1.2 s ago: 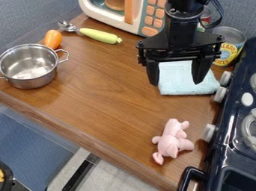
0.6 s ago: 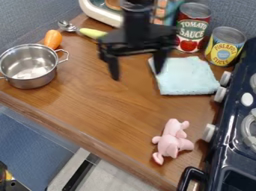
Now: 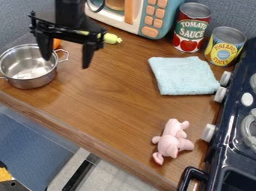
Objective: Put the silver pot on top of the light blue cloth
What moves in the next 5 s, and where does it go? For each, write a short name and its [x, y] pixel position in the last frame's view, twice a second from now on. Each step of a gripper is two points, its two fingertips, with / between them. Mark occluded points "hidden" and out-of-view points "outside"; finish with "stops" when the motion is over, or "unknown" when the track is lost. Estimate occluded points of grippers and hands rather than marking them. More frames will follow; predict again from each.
silver pot: [29, 66] [29, 66] [29, 66] [29, 66] [29, 66] [27, 67] [40, 64] [81, 50] [122, 36] [145, 49] [168, 61]
black robot gripper: [47, 60]/[85, 68] [37, 65]/[68, 78] [35, 69]/[67, 82] [34, 73]/[65, 85] [34, 76]/[61, 85] [38, 76]/[53, 81] [61, 68]/[69, 71] [103, 51]/[110, 53] [146, 33]/[152, 34] [167, 48]/[174, 51] [189, 64]/[195, 67]

